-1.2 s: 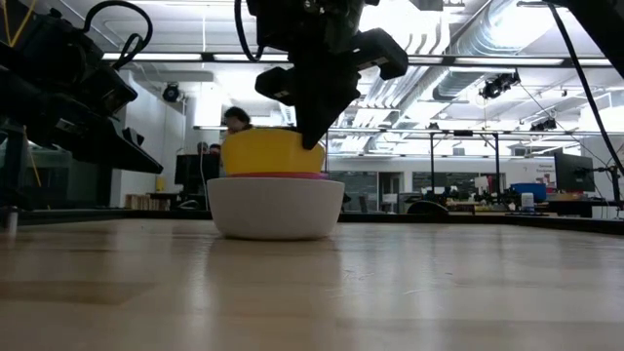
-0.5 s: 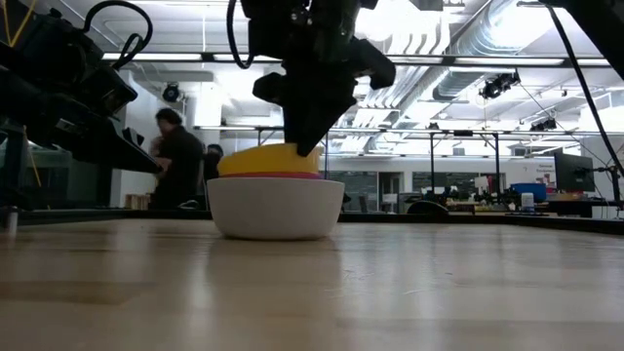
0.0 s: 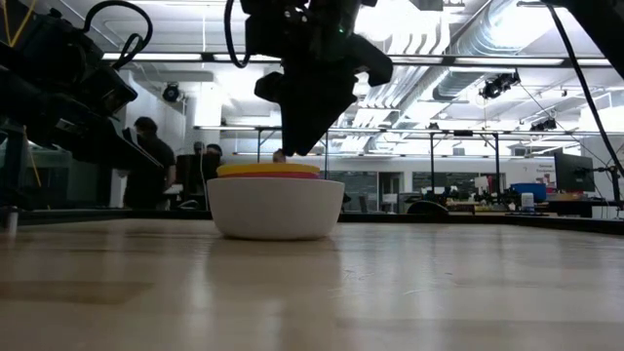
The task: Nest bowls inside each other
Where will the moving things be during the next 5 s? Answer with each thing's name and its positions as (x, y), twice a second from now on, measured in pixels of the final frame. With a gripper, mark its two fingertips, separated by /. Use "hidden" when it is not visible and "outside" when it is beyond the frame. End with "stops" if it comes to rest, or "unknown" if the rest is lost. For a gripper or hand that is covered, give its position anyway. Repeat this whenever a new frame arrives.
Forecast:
robot's right gripper: (298, 154)/(287, 154) (294, 149)/(283, 150) (305, 114)/(297, 116) (309, 94)/(306, 100) (312, 82)/(311, 88) (363, 109)/(362, 115) (382, 112)/(379, 118) (417, 109)/(413, 114) (440, 103)/(436, 108) (456, 99)/(451, 104) (458, 93)/(453, 98)

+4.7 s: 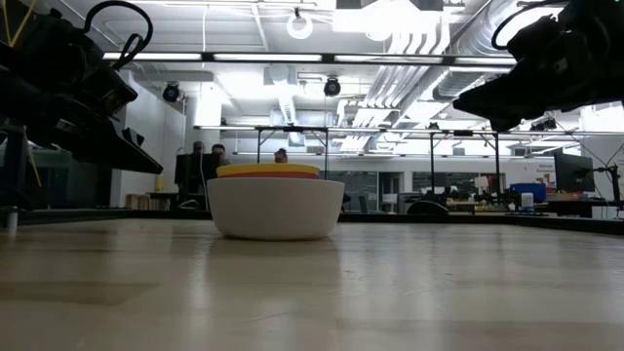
robot's right gripper: (458, 96)/(452, 101) (460, 96)/(455, 101) (463, 97)/(458, 102) (467, 112)/(461, 116) (482, 126)/(475, 130) (491, 132)/(484, 135) stops

